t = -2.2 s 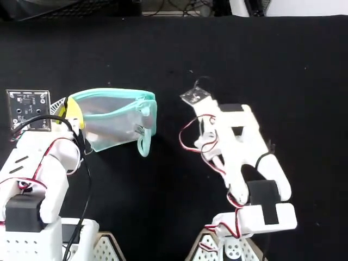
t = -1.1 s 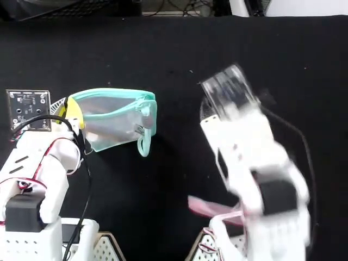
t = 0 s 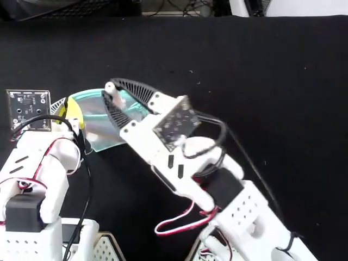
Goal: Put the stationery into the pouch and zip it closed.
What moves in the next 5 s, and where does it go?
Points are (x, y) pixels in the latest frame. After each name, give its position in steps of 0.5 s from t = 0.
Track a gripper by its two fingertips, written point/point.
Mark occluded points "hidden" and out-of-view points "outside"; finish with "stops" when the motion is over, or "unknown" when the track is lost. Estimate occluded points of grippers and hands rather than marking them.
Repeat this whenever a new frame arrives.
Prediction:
white pen: (116, 96) (113, 108) (109, 119) (107, 128) stops
right gripper: (103, 91)/(112, 80) (115, 101)/(123, 92) (126, 111)/(133, 103) (139, 116)/(146, 110) (156, 102)/(165, 96) (159, 103)/(166, 96) (156, 107)/(166, 97) (155, 104)/(168, 92) (156, 102)/(168, 88) (156, 103)/(166, 90) (156, 104)/(165, 91)

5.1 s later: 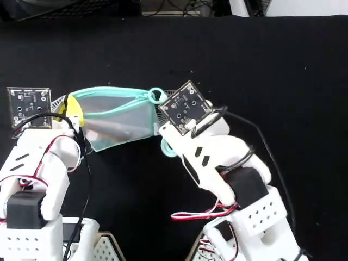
translucent pouch with teal zipper: (113, 116) (107, 113) (106, 111) (110, 111) (112, 107) (119, 90) (123, 91) (125, 91) (124, 91) (121, 91) (117, 97)
white pen: (106, 127) (103, 126) (102, 124) (103, 123) (104, 123) hidden (114, 72) (116, 72) (115, 72) (114, 71) hidden
left gripper: (66, 95)/(70, 95) (46, 95)/(59, 94) (38, 102)/(58, 100) (54, 117)/(74, 113) (76, 117)/(98, 120) (74, 108)/(107, 106) (70, 115)/(118, 117) (89, 122)/(134, 129) (97, 113)/(135, 121) (99, 107)/(122, 112) (102, 109)/(108, 110)
right gripper: (156, 104)/(164, 91) (146, 91)/(153, 82) (140, 81)/(147, 74) (140, 76)/(147, 69) (136, 86)/(143, 79) (116, 116)/(121, 109) (126, 92)/(132, 85) stops

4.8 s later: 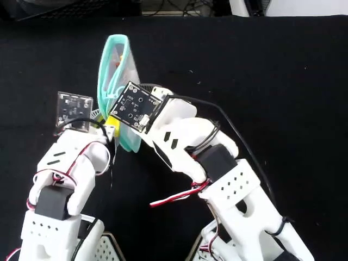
translucent pouch with teal zipper: (119, 92) (113, 104) (115, 99) (122, 100) (135, 97) (155, 101) (165, 117) (167, 123) stops
left gripper: (104, 108)/(110, 109) (99, 111)/(104, 111) (102, 113)/(107, 115) (102, 114)/(107, 116) (101, 115)/(105, 117) (98, 117)/(102, 118) (96, 118)/(100, 118) (91, 119)/(97, 119) (89, 135)/(95, 138) (73, 142)/(78, 144) (73, 151)/(77, 152)
right gripper: (125, 92)/(132, 85) (128, 91)/(134, 83) (141, 81)/(147, 73) (158, 70)/(164, 64) (180, 62)/(187, 57) (199, 61)/(206, 57) (199, 65)/(208, 59) (197, 71)/(212, 63) (208, 127)/(218, 123) (203, 152)/(210, 148) (209, 160)/(216, 158)

